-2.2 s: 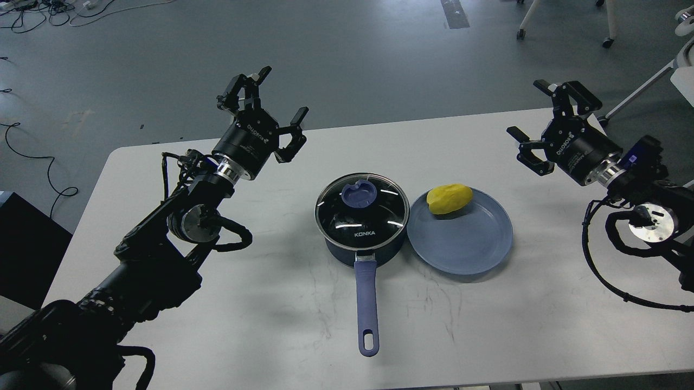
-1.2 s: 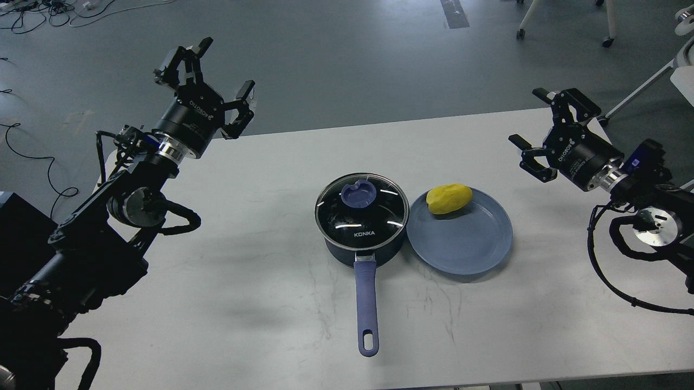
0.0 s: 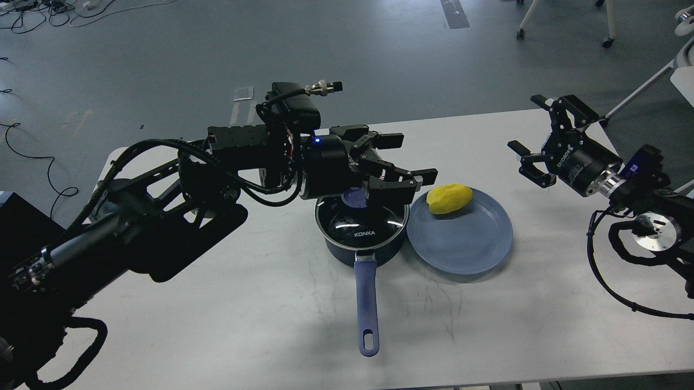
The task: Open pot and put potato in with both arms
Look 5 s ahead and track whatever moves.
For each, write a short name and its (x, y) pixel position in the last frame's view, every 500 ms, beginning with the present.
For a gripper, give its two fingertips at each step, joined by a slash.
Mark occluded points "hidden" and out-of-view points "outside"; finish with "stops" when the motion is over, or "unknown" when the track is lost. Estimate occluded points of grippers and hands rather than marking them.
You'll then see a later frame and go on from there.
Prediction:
glass lid with blue knob: (362, 210) (362, 210) (362, 210) (362, 210) (362, 209) (339, 196) (270, 179) (224, 237) (220, 247) stops
robot's left gripper: (439, 179)/(409, 146) (419, 192)/(391, 161) (399, 202)/(372, 173) (390, 210)/(363, 182) (389, 206)/(371, 188) (383, 185)/(367, 168) (282, 174)/(265, 158) (245, 225)/(226, 213) (239, 237)/(215, 225) (243, 221)/(212, 210) (240, 43)/(237, 75)
robot's right gripper: (531, 98)/(508, 140) (529, 103)/(507, 145) (528, 105)/(506, 147) (528, 105)/(507, 147) (529, 112)/(509, 154) (527, 113)/(506, 155) (531, 112)/(510, 154) (529, 118)/(509, 160) (529, 120)/(510, 161) (532, 115)/(513, 157) (509, 88)/(519, 120)

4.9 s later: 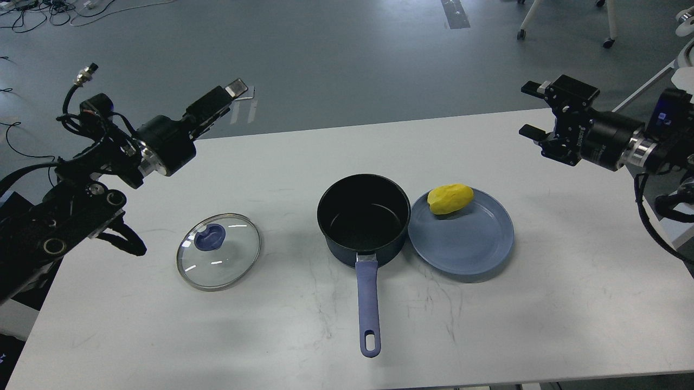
yellow potato: (449, 199) (449, 199) (449, 199) (449, 199) (449, 199) (449, 199) (447, 197) (443, 195) (450, 162) (415, 154) (362, 194)
robot's left gripper: (246, 87)/(231, 106) (219, 6)/(225, 46) outside/(235, 35) outside/(242, 32) outside/(244, 31) outside/(242, 26) outside/(236, 21) outside/(238, 22) outside/(241, 22) outside/(247, 22) outside/(248, 24)
robot's right gripper: (523, 89)/(519, 130) (493, 155)/(526, 145) (478, 186)/(507, 162) (456, 202)/(483, 177) (445, 211)/(470, 185) (441, 214)/(466, 188) (440, 213)/(460, 193) (445, 211)/(458, 197) (473, 186)/(488, 172) (413, 173)/(427, 158) (366, 212)/(381, 193)

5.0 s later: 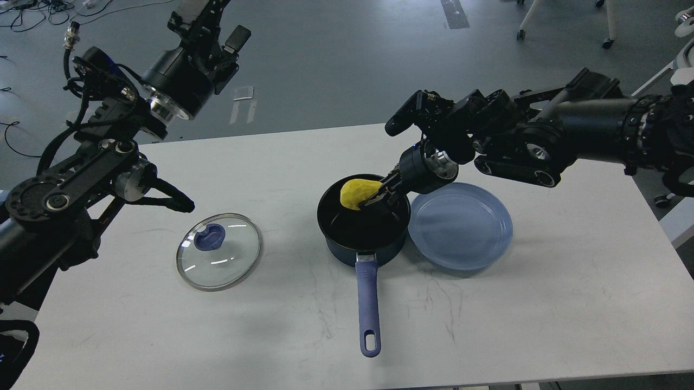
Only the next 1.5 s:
yellow potato: (362, 194) (364, 224) (375, 208) (379, 218)
robot's right gripper: (366, 212)/(381, 193) (363, 226)/(384, 201) (367, 182)/(394, 160) (424, 44)/(442, 72)

